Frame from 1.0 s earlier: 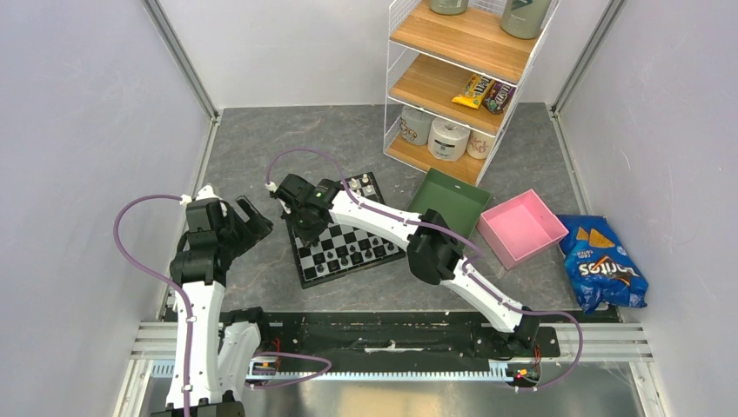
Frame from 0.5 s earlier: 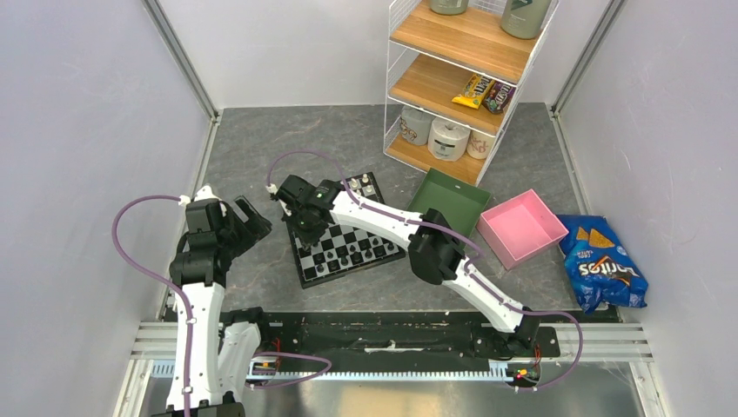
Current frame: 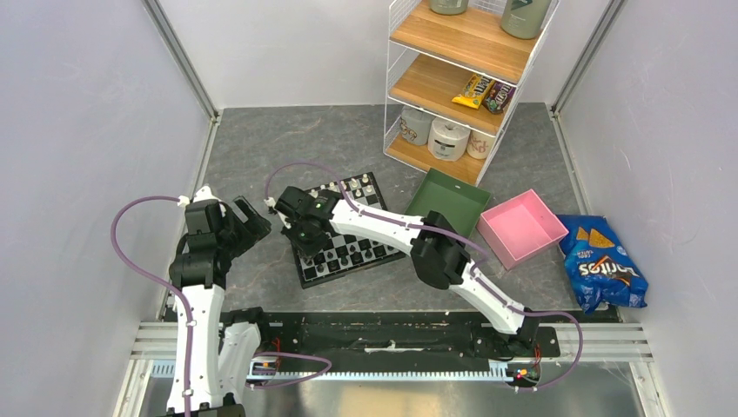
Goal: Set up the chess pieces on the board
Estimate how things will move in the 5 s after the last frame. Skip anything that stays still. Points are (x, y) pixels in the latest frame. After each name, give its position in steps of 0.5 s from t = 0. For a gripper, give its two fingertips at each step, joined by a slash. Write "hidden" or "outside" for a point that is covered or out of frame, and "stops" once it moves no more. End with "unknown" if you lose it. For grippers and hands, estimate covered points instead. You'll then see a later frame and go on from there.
black chess pawn: hidden hidden hidden hidden (314, 242) (314, 242) (314, 242) (314, 242) (312, 245) (307, 259) (307, 262)
robot's right gripper: (306, 260)/(307, 260) (306, 271)/(307, 270) (304, 273)/(309, 268) (300, 261)/(308, 254) (309, 238)/(317, 233) (307, 242)/(315, 237) (309, 240)/(313, 237) (312, 242)/(314, 241) (311, 246)/(311, 246) (307, 259)/(307, 259) (304, 260)/(307, 258)

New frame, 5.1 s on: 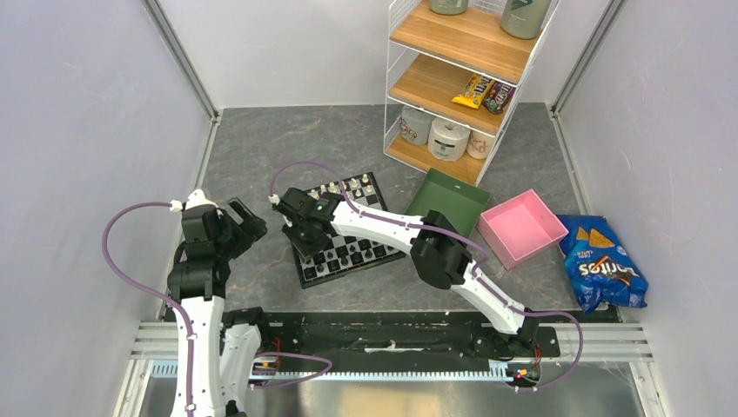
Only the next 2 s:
robot's left gripper: (237, 240)/(263, 221) (237, 240)/(262, 221) (237, 240)/(262, 221) (237, 241)/(262, 221) (237, 223)/(261, 203)
robot's right gripper: (304, 261)/(307, 258) (301, 259)/(306, 255) (312, 238)/(328, 228) (412, 181)/(444, 180) (487, 174)/(519, 185)

